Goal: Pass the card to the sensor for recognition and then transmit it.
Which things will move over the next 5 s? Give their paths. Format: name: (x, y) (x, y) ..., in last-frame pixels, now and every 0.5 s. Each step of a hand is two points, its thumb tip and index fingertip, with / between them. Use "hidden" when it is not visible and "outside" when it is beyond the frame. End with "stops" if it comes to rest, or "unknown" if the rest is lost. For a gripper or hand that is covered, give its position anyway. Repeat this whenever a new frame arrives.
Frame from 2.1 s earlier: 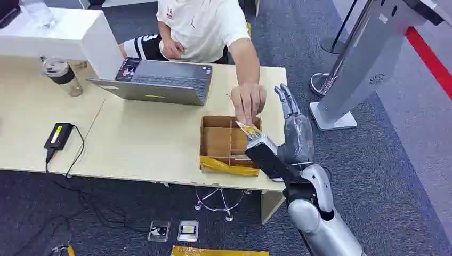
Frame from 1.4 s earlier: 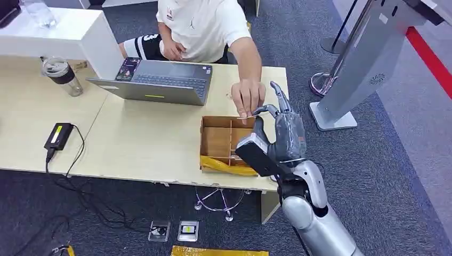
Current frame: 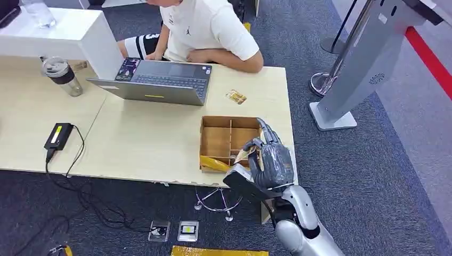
gold card: (244, 153) (252, 158) (259, 158) (273, 153) (290, 143) (290, 143) (282, 152) (284, 156) (288, 158) (297, 126) (294, 73)
robot hand: (251, 153)/(244, 148) (259, 156)/(253, 152) (265, 155)/(259, 152) (278, 151)/(273, 149) (293, 144)/(288, 140) (293, 143)/(288, 139) (287, 149)/(282, 146) (290, 154)/(285, 151) (294, 157)/(290, 153) (302, 126)/(296, 122) (297, 74)/(289, 69)
human hand on the right: (192, 52)/(187, 58) (193, 52)/(188, 58) (193, 52)/(187, 58) (193, 52)/(187, 58) (192, 52)/(187, 58) (192, 52)/(186, 58) (192, 52)/(186, 58) (191, 53)/(186, 59) (191, 53)/(185, 59) (207, 51)/(199, 65) (238, 55)/(225, 79)

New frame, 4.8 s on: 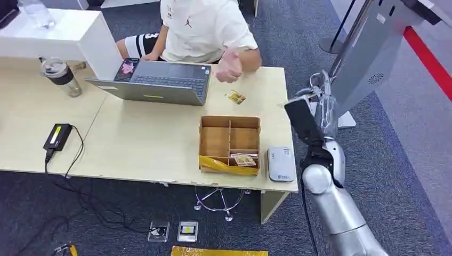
gold card: (304, 95) (278, 40) (257, 62) (232, 58) (206, 54) (181, 50) (181, 50) (181, 50) (181, 50) hidden hidden
robot hand: (308, 97)/(299, 93) (280, 40)/(274, 33) (266, 59)/(267, 48) (266, 92)/(256, 67) (267, 126)/(246, 85) (267, 160)/(235, 104) (252, 167)/(232, 116) (237, 173)/(228, 127) (226, 180)/(223, 135) (226, 178)/(227, 134) (225, 177)/(229, 135)
human hand on the right: (234, 54)/(218, 76) (244, 57)/(237, 84) (250, 66)/(246, 76) (227, 61)/(224, 70) (204, 55)/(201, 64) (182, 49)/(178, 57) stops

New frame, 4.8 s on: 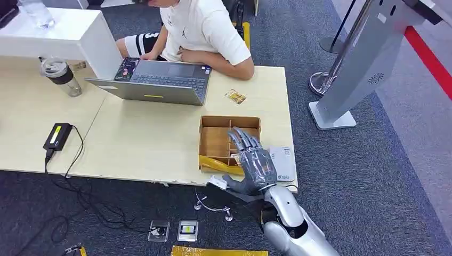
gold card in clear sleeve: (244, 161) (244, 161) (244, 161) (244, 161) (244, 161) (244, 161) (244, 160) (244, 160) (245, 162) (247, 130) (243, 87)
robot hand: (225, 177)/(229, 133) (225, 178)/(228, 137) (225, 179)/(228, 141) (226, 171)/(227, 147) (229, 171)/(230, 152) (233, 174)/(234, 156) (238, 172)/(237, 158) (243, 168)/(241, 160) (248, 163)/(244, 159) (251, 134)/(243, 130) (249, 95)/(238, 91)
human hand on the right: (180, 47)/(177, 54) (180, 47)/(178, 55) (181, 47)/(179, 56) (181, 47)/(179, 56) (181, 47)/(179, 56) (181, 47)/(179, 56) (181, 47)/(179, 56) (181, 47)/(179, 56) (181, 47)/(179, 56) (181, 44)/(179, 51) (199, 45)/(192, 55)

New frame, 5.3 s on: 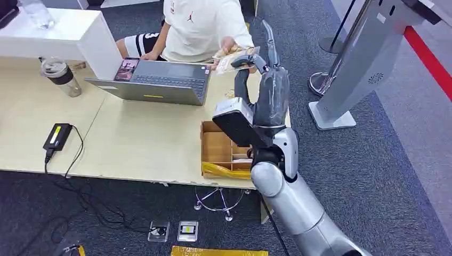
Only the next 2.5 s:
gold card in clear sleeve: (235, 60) (230, 57) (248, 55) (248, 91) (247, 126) (247, 161)
robot hand: (244, 70)/(232, 64) (240, 61)/(235, 52) (252, 62)/(255, 35) (300, 108)/(311, 85) (349, 153)/(367, 136) (397, 199)/(422, 187)
human hand on the right: (225, 49)/(213, 66) (228, 50)/(215, 62) (249, 50)/(234, 64) (246, 86)/(242, 97) (242, 122)/(250, 130) (238, 158)/(258, 163)

